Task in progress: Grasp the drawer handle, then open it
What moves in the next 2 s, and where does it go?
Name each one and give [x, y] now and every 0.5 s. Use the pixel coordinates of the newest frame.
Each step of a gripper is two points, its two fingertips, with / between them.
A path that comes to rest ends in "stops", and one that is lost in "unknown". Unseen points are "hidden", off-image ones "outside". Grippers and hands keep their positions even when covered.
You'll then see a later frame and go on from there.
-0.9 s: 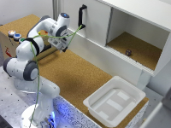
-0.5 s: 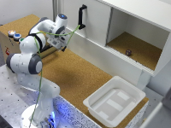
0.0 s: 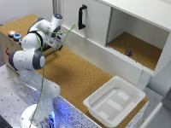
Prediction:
gripper: [57, 46]/[49, 41] [52, 45]/[45, 41] [52, 47]/[45, 41] [53, 49]/[47, 42] [54, 50]/[48, 43]

